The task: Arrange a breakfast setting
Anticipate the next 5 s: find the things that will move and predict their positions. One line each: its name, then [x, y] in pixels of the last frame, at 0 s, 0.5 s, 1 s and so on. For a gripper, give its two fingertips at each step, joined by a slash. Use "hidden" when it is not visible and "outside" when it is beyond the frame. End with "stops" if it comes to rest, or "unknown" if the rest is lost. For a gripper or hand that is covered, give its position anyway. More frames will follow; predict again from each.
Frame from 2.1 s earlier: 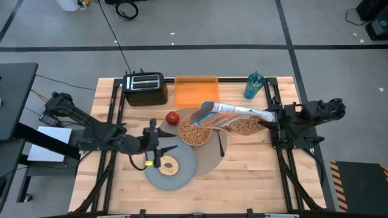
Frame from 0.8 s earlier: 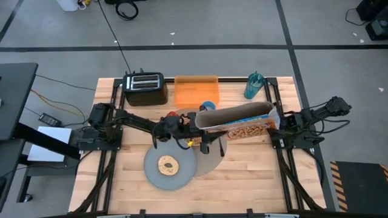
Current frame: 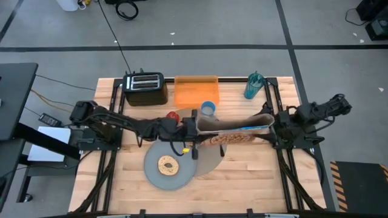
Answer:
cereal bag: [235, 129] [241, 152] [250, 171] [264, 181] [269, 183] [270, 184] [270, 182] [270, 182] [269, 182] [269, 182] [274, 183]
robot's left gripper: [218, 134]/[218, 135] [221, 151]/[221, 151] [231, 171]/[231, 171] [249, 179]/[249, 180] [250, 181]/[250, 181] [250, 179]/[249, 183] [250, 175]/[247, 185] [243, 172]/[240, 182] [233, 176]/[230, 186] [234, 177]/[232, 184] [240, 172]/[238, 179]
robot's right gripper: [252, 135]/[248, 118] [273, 133]/[264, 116] [283, 142]/[270, 126] [281, 139]/[269, 122] [280, 137]/[268, 120] [276, 139]/[265, 122] [271, 137]/[262, 120] stops

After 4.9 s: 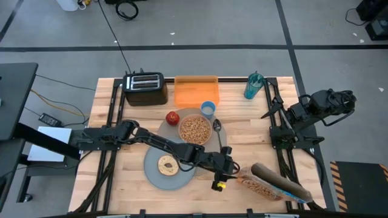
robot's left gripper: [238, 173]/[236, 180] [244, 166]/[243, 173] [249, 157]/[248, 164] [251, 147]/[251, 154] [247, 150]/[248, 158] [249, 165]/[249, 172] [251, 151]/[252, 158] [249, 163]/[248, 171] [245, 178]/[244, 186] [243, 178]/[242, 186] [232, 169]/[232, 176]
robot's right gripper: [269, 136]/[260, 119] [269, 136]/[260, 119] [269, 136]/[260, 119] [268, 136]/[260, 119] [266, 137]/[259, 121] [266, 137]/[259, 121] [264, 135]/[258, 120] [259, 141]/[253, 127] [257, 150]/[250, 139] [258, 153]/[251, 143] [251, 141]/[247, 130]

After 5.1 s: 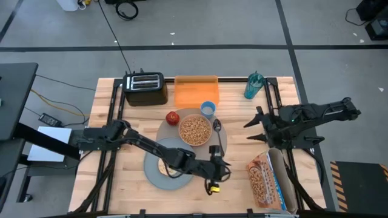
robot's left gripper: [231, 167]/[231, 173] [213, 147]/[213, 151] [179, 129]/[179, 133] [158, 123]/[158, 126] [155, 126]/[155, 129] [155, 128]/[155, 131] [155, 130]/[155, 133] [152, 137]/[152, 137] stops
robot's right gripper: [247, 139]/[244, 128] [235, 127]/[234, 121] [238, 124]/[238, 124] [242, 126]/[242, 126] [247, 124]/[247, 124] [241, 123]/[241, 123] stops

